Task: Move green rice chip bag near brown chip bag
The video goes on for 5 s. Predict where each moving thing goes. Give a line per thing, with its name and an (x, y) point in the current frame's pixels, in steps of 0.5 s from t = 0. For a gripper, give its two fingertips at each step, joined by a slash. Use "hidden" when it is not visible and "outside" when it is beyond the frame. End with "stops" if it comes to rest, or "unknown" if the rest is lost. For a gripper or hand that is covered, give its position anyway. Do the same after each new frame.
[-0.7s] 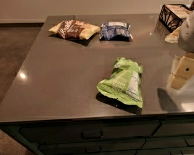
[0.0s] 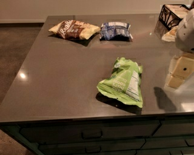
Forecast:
green rice chip bag: (123, 83) (123, 83) (123, 83) (123, 83) (123, 83) (123, 83) (122, 82) (122, 81) (115, 73) (105, 62) (100, 51)
robot gripper: (162, 39)/(169, 90) (145, 40)/(158, 87) (131, 45)/(151, 87) (120, 51)/(145, 89) (114, 57)/(144, 90) (113, 61)/(138, 87) (115, 66)/(134, 84) (117, 69)/(132, 82) (114, 63)/(125, 75) (109, 53)/(115, 64) (105, 45)/(108, 55)

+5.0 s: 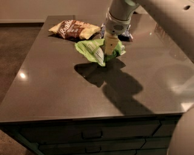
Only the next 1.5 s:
green rice chip bag: (100, 51) (97, 45) (94, 40) (88, 38)
robot gripper: (105, 45)/(108, 55) (102, 40)/(103, 50) (98, 36)/(98, 45) (93, 34)/(93, 44)

